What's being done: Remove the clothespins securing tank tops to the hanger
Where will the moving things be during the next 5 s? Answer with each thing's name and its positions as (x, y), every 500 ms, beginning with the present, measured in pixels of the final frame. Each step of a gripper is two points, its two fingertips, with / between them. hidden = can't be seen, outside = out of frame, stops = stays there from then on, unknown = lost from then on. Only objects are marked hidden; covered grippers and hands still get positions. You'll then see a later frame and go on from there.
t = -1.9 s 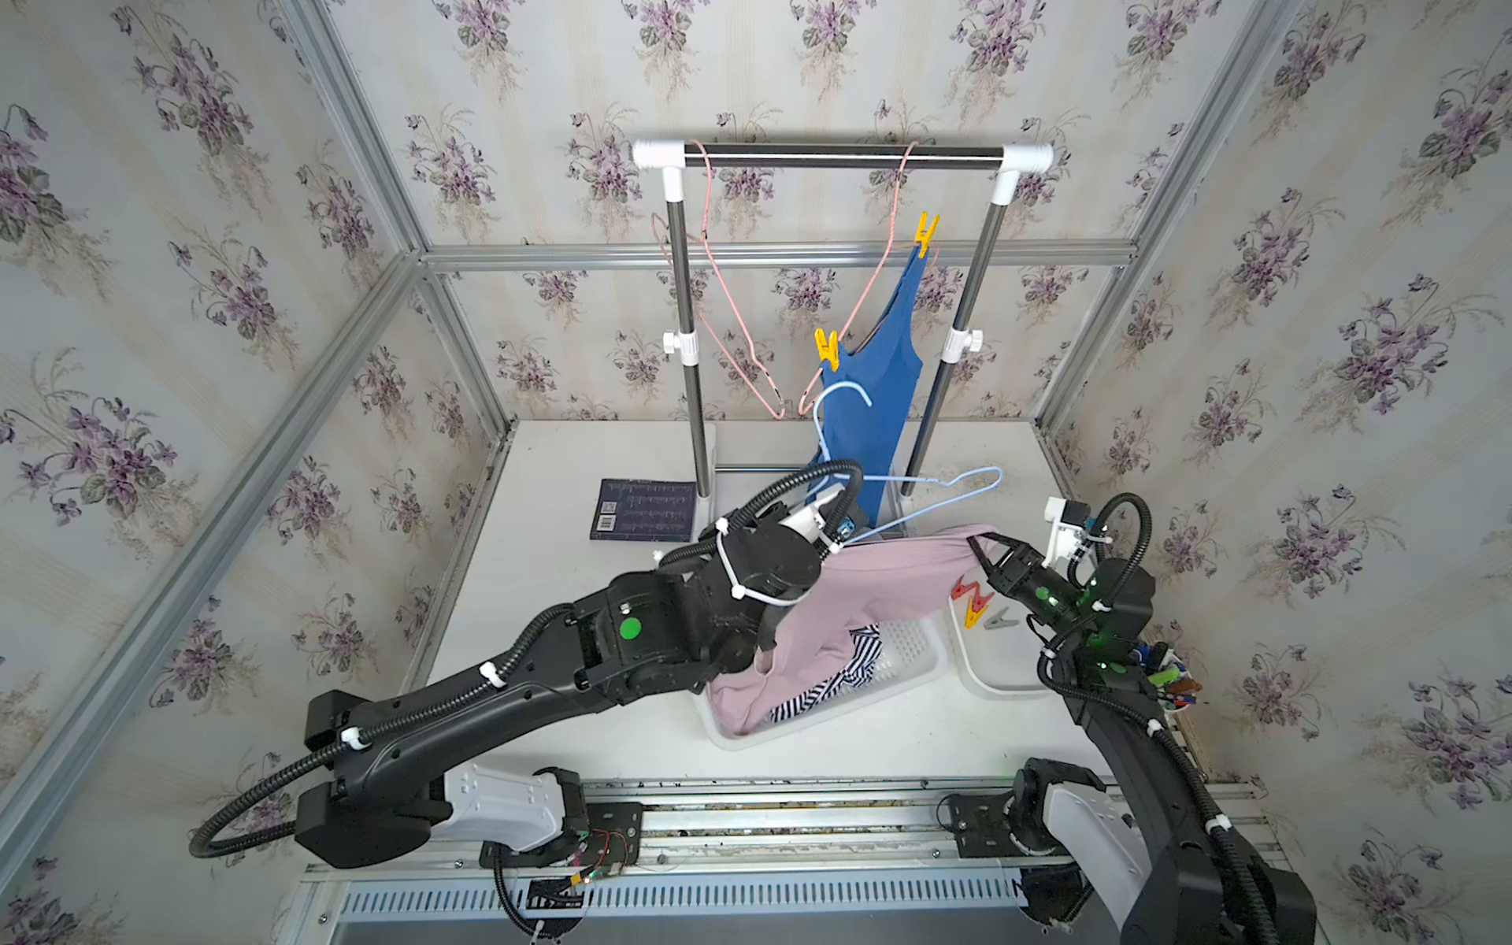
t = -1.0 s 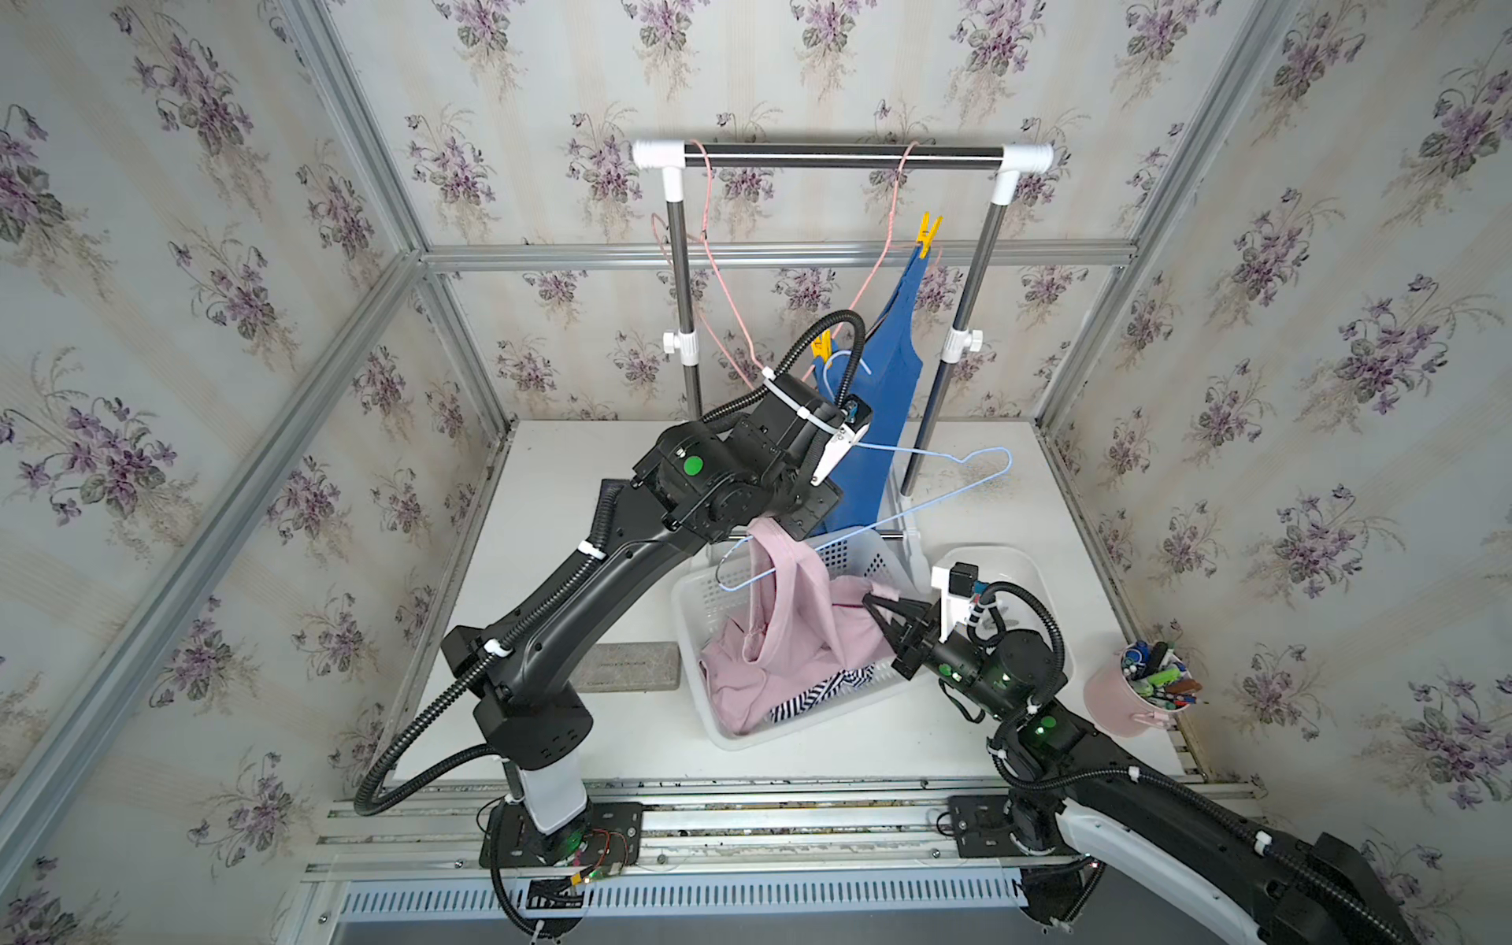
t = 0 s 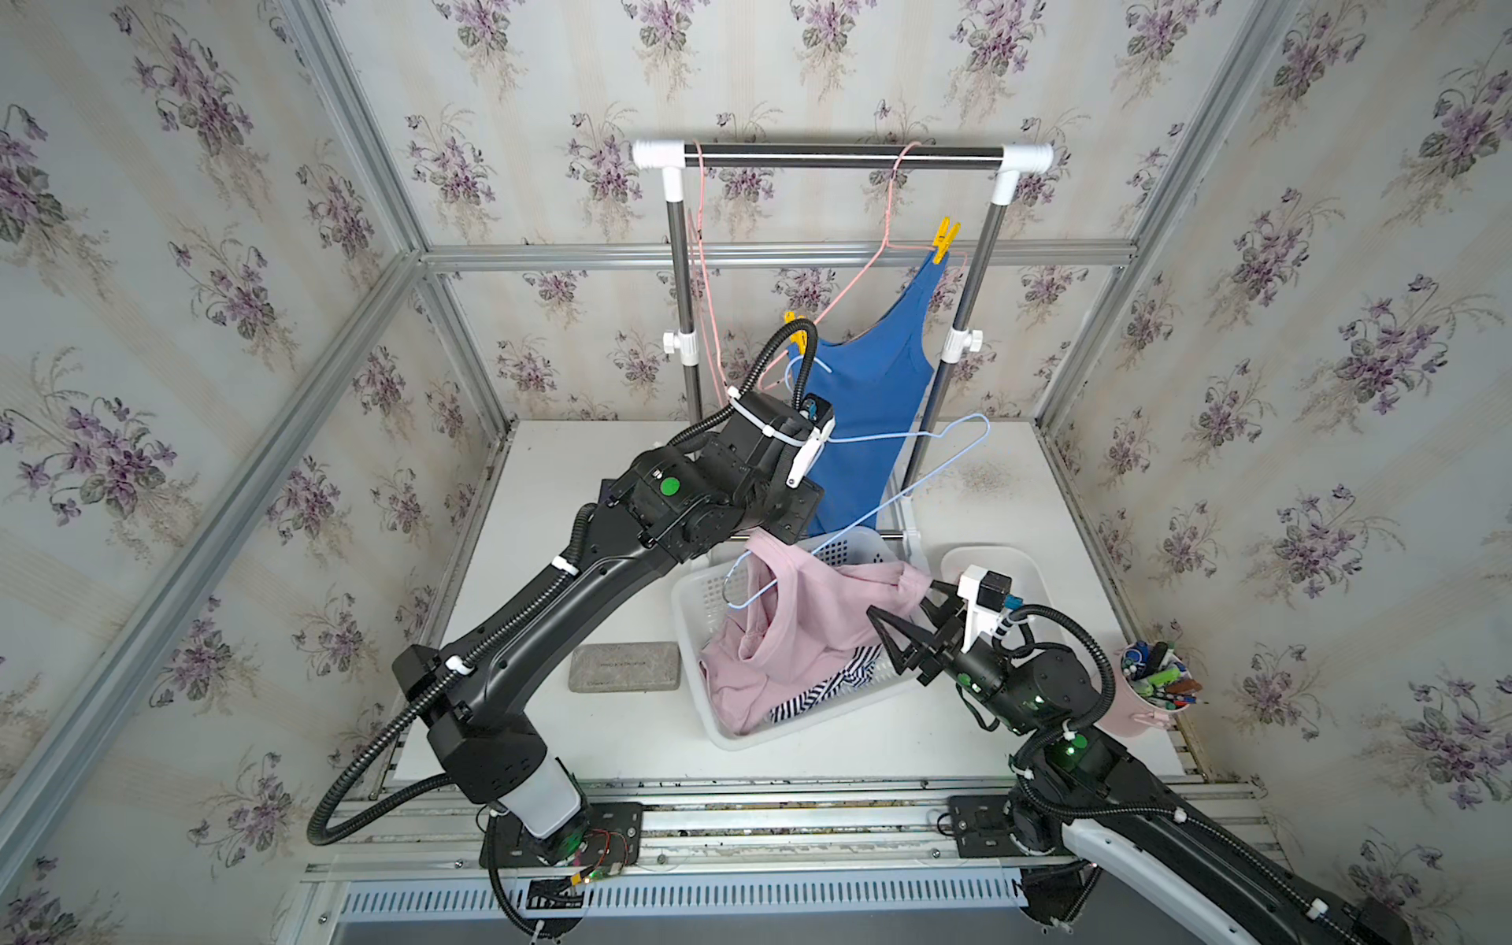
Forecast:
light blue wire hanger: (843, 480) (843, 480) (822, 468) (811, 458) (809, 456) (816, 459) (823, 448) (829, 438) (832, 432) (833, 409) (814, 390)
pink tank top: (801, 628) (782, 631) (780, 631) (776, 632) (775, 635) (775, 638) (777, 639) (776, 640) (775, 640) (763, 658) (765, 663)
robot's left gripper: (798, 492)/(801, 493) (801, 493)/(804, 494) (775, 478)/(778, 480) (747, 463)/(749, 464) (765, 475)/(767, 476) (769, 482)/(771, 483) (776, 469)/(779, 470) (778, 462)/(780, 463) (783, 460)/(786, 462) (785, 448)/(788, 450) (750, 420)/(753, 422)
robot's right gripper: (871, 608)/(901, 576) (817, 606)/(837, 570) (827, 605)/(862, 580) (864, 612)/(899, 597) (816, 606)/(841, 569) (786, 586)/(814, 545) (769, 590)/(793, 551) (770, 577)/(780, 561) (773, 576)/(775, 573) (722, 639)/(723, 634) (772, 634)/(774, 630)

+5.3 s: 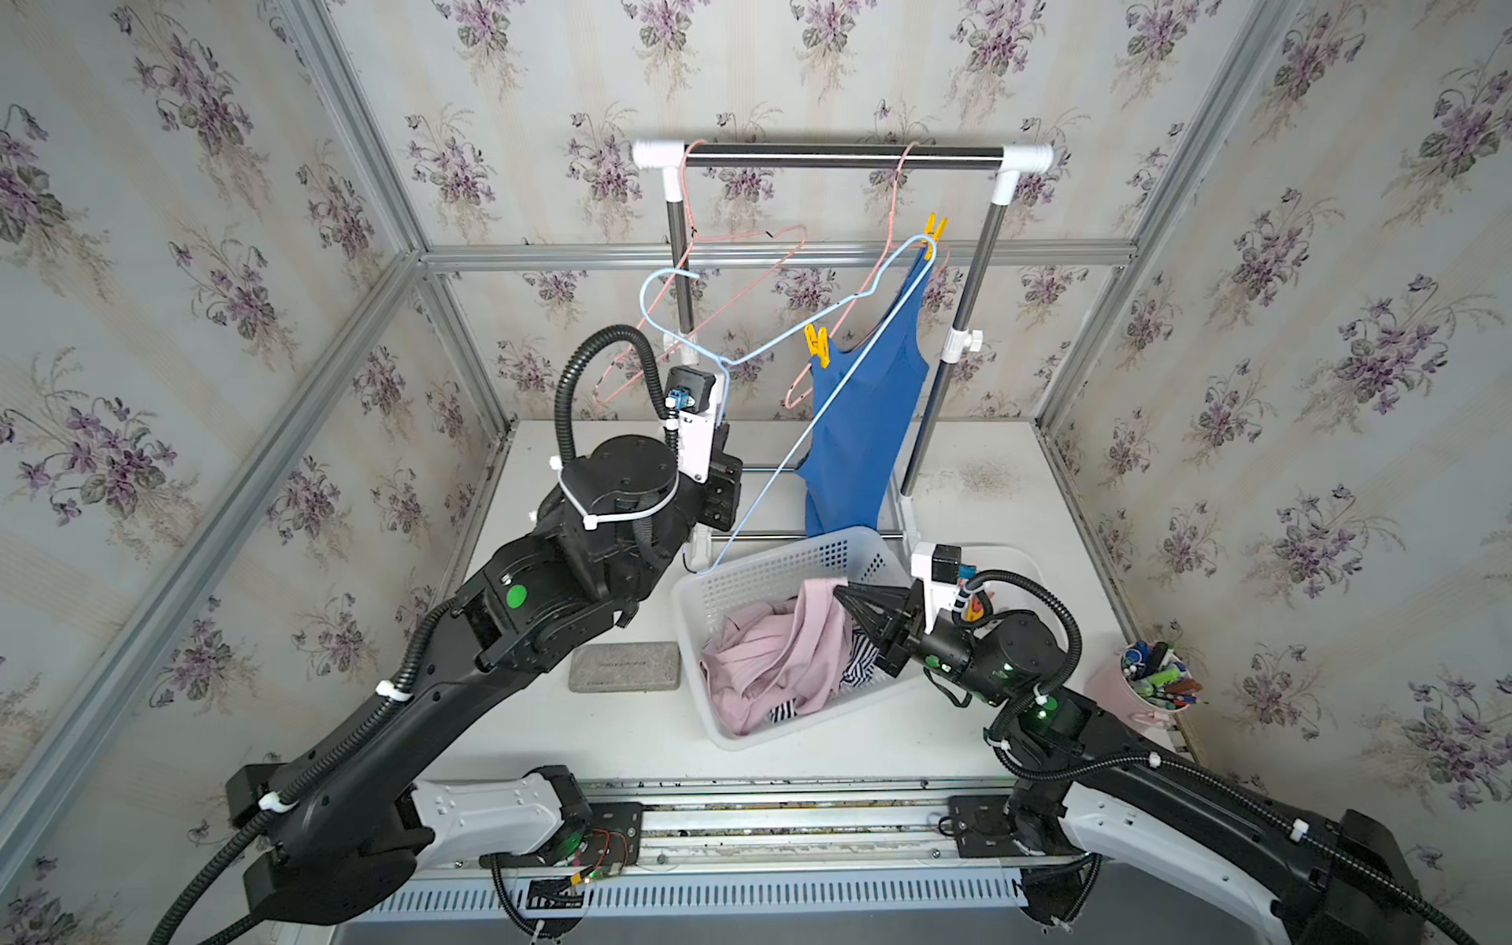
light blue wire hanger: (784, 383) (732, 366) (716, 361) (726, 354) (738, 362) (734, 374) (728, 380) (723, 385) (715, 383) (719, 381) (745, 390)
robot's left gripper: (723, 429)/(727, 430) (677, 427)/(680, 428) (662, 417)/(666, 418) (665, 402)/(668, 403) (678, 400)/(681, 401) (691, 443)/(694, 443) (695, 454)/(699, 454) (692, 451)/(695, 452) (692, 447)/(695, 447) (685, 437)/(750, 451) (635, 448)/(719, 464)
robot's right gripper: (838, 588)/(839, 586) (825, 588)/(826, 587) (827, 587)/(837, 585) (839, 578)/(873, 566) (816, 585)/(839, 548) (737, 649)/(758, 576) (692, 648)/(716, 572) (666, 609)/(693, 553) (689, 576)/(691, 573) (734, 538)/(737, 536) (774, 524)/(777, 522)

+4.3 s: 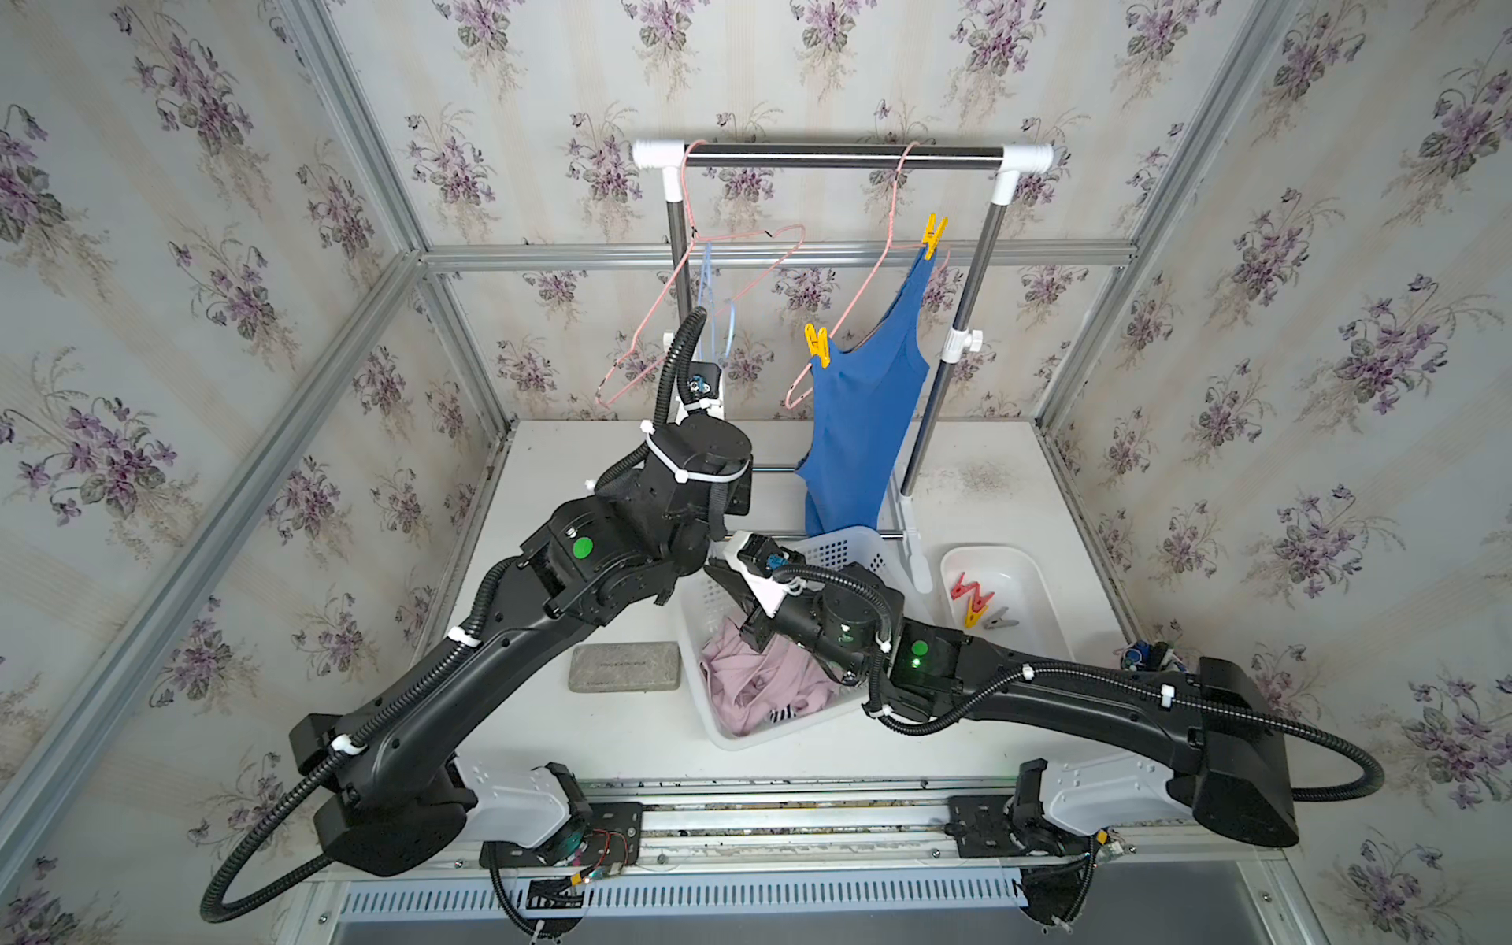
light blue wire hanger: (709, 378) (735, 386) (761, 395) (783, 403) (788, 409) (793, 415) (788, 542) (762, 710) (715, 834) (684, 886) (680, 888)
robot's left gripper: (712, 438)/(718, 439) (665, 440)/(748, 460) (612, 454)/(698, 466) (623, 459)/(705, 471) (637, 464)/(715, 475) (623, 472)/(701, 481) (644, 478)/(718, 488) (709, 528)/(771, 540) (664, 573)/(728, 579) (646, 655)/(704, 653) (628, 711)/(685, 703)
robot's right gripper: (710, 563)/(712, 560) (751, 519)/(754, 517) (802, 537)/(805, 535) (860, 546)/(862, 544) (900, 518)/(902, 517) (844, 518)/(847, 516) (863, 532)/(866, 529) (877, 541)/(880, 538) (792, 703)/(812, 669) (807, 806)/(815, 782) (782, 765)/(796, 738)

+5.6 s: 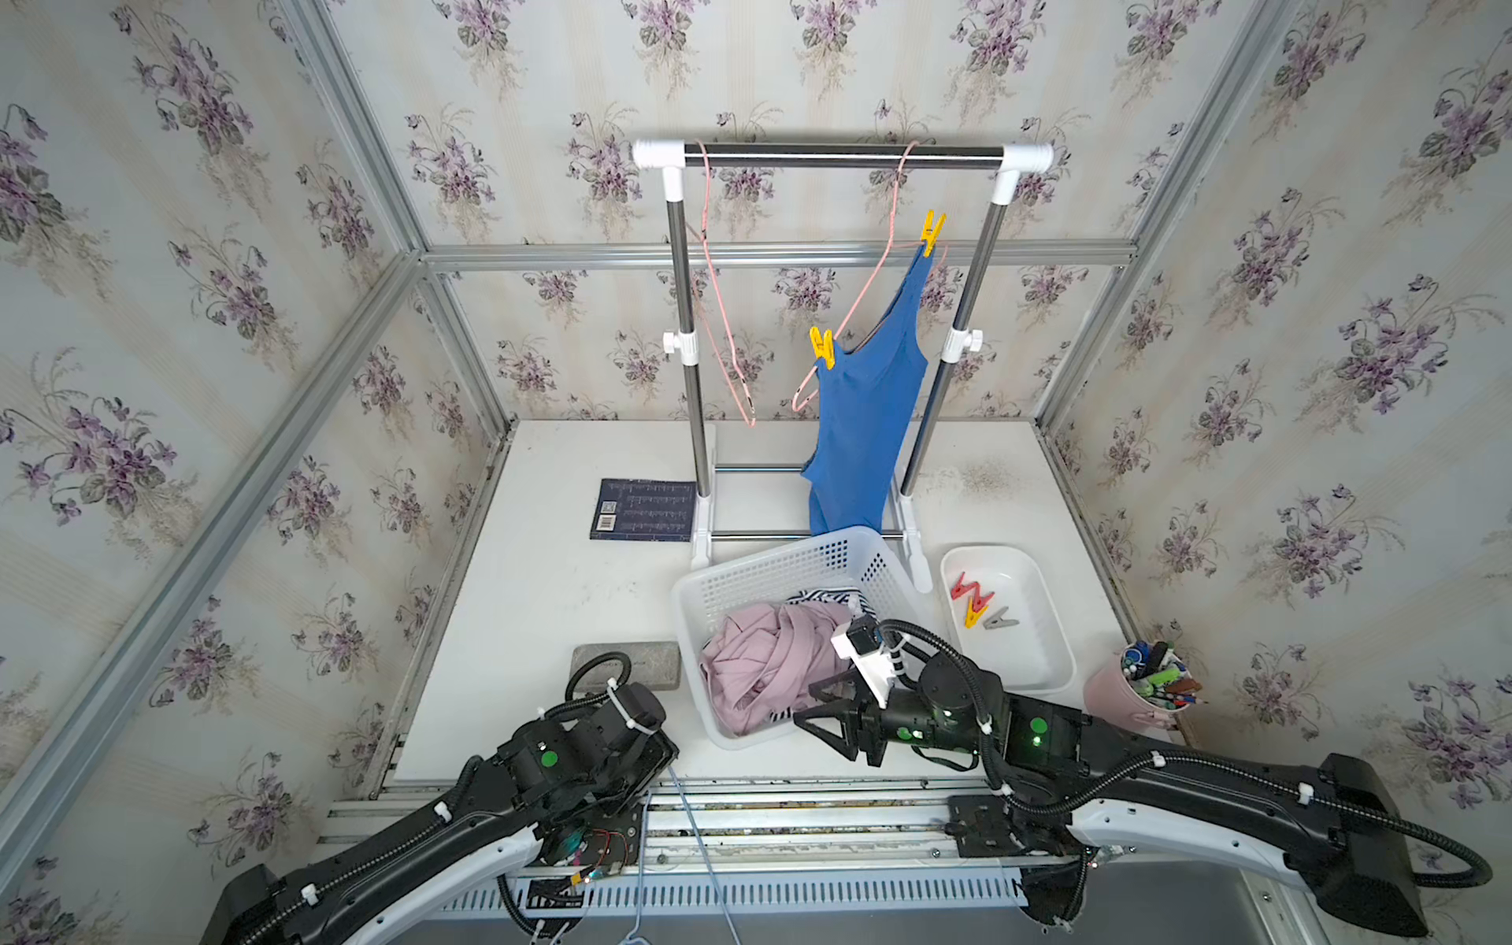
light blue wire hanger: (680, 891) (748, 872) (782, 848) (788, 811) (771, 732) (754, 652) (746, 592) (751, 560) (767, 458) (787, 362) (807, 281)
robot's left gripper: (645, 786)/(676, 752) (656, 782)/(676, 753) (675, 760)/(677, 757) (682, 664)/(684, 662) (682, 596)/(683, 593) (673, 545)/(674, 543) (662, 520)/(664, 518) (655, 544)/(677, 487) (628, 562)/(655, 508) (620, 587)/(651, 535) (628, 584)/(658, 535)
robot's right gripper: (796, 715)/(810, 690) (800, 706)/(813, 682) (805, 712)/(818, 688) (802, 682)/(822, 642) (832, 662)/(854, 607) (812, 683)/(829, 618) (798, 629)/(803, 620) (818, 611)/(820, 608) (827, 546)/(829, 544) (782, 425)/(785, 425) (799, 343)/(803, 343)

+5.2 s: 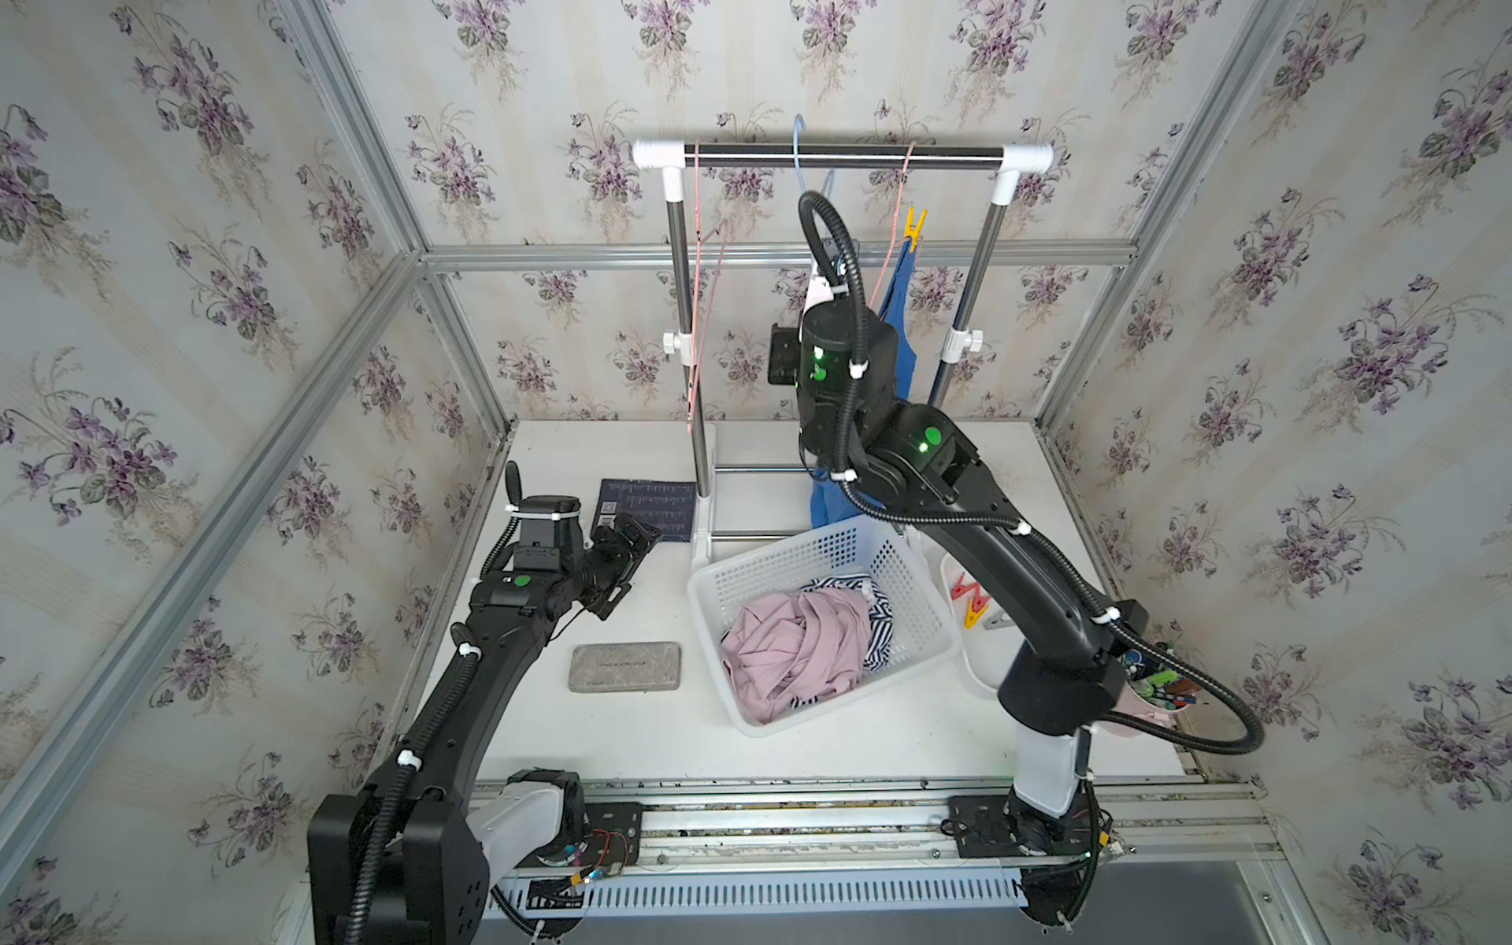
light blue wire hanger: (815, 248) (829, 241) (787, 269) (796, 279) (805, 288) stops
robot's left gripper: (630, 584)/(661, 535) (659, 559)/(707, 528) (679, 557)/(733, 533) (674, 550)/(732, 534) (678, 540)/(739, 533) (717, 526)/(779, 544) (751, 499)/(819, 535) (757, 489)/(829, 527) (746, 483)/(818, 526) (740, 491)/(811, 533) (770, 487)/(838, 538)
robot's right gripper: (809, 304)/(813, 304) (822, 276)/(825, 276) (787, 308)/(790, 308) (764, 326)/(833, 320) (821, 318)/(902, 308) (915, 286)/(1000, 282) (946, 267)/(1009, 269) (995, 297)/(1068, 304) (988, 343)/(1064, 348) (960, 406)/(1029, 408) (942, 403)/(1005, 403)

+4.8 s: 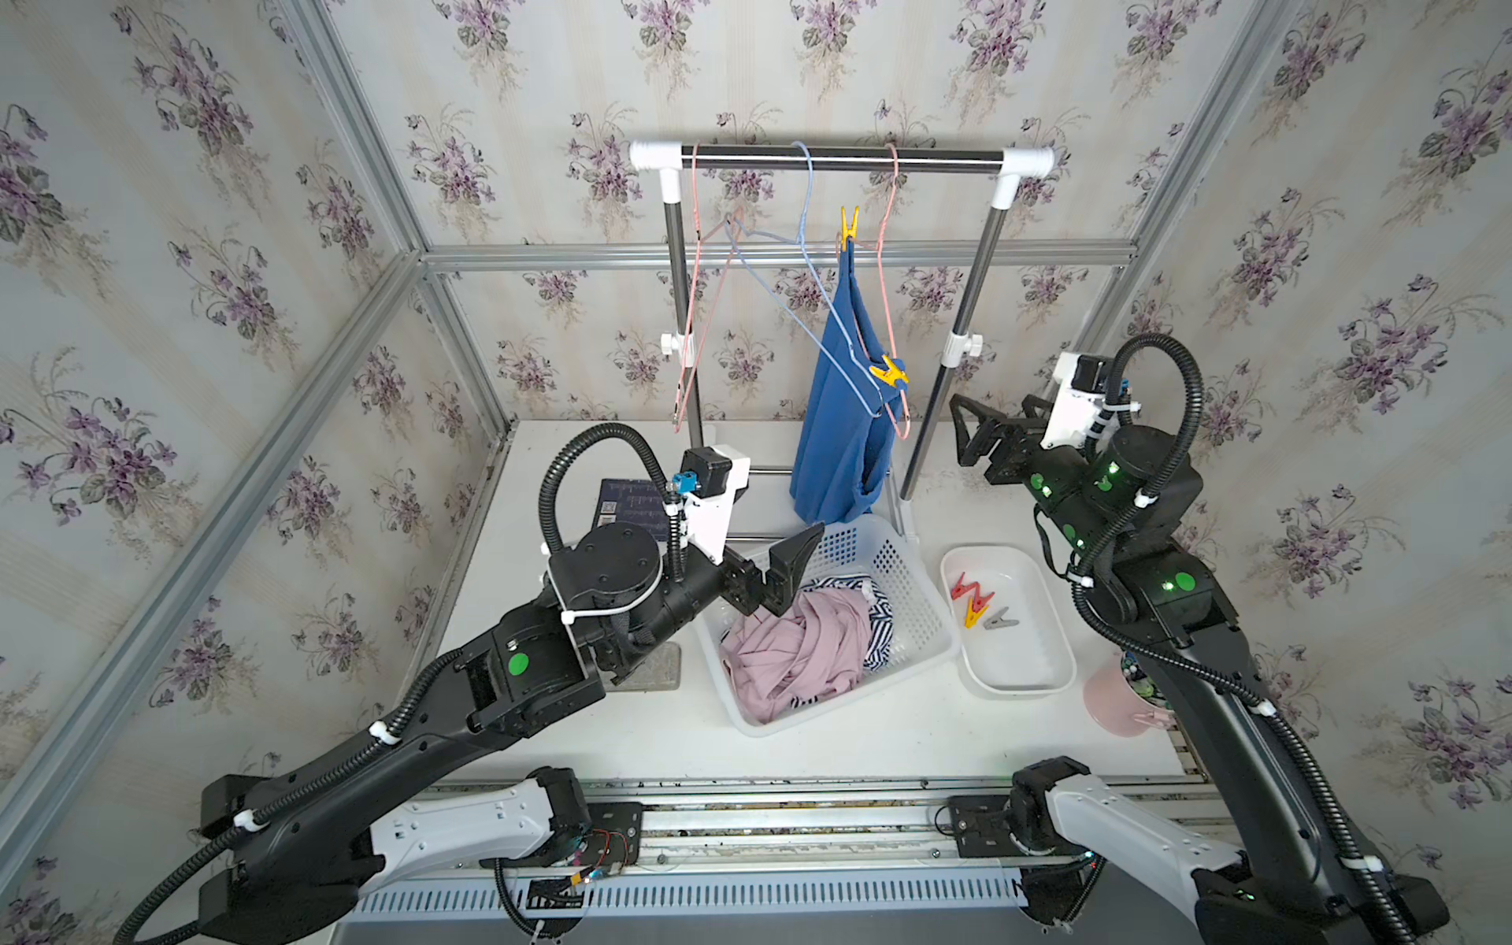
light blue wire hanger: (810, 298) (810, 298) (807, 298) (799, 298) (792, 298) (785, 295) (787, 293) (771, 291) (787, 291) stops
robot's left gripper: (750, 483)/(821, 528) (849, 482)/(919, 542) (911, 461)/(974, 502) (934, 428)/(993, 459) (892, 408)/(947, 428) (850, 410)/(907, 435) (832, 418)/(893, 453) (811, 414)/(871, 451) (826, 441)/(883, 479) (787, 430)/(850, 462) (790, 390)/(855, 423)
robot's right gripper: (957, 399)/(1023, 400) (946, 407)/(1008, 407) (950, 457)/(1010, 466) (953, 466)/(1011, 475) (947, 489)/(1001, 497) (946, 490)/(1000, 497) (942, 493)/(996, 500) stops

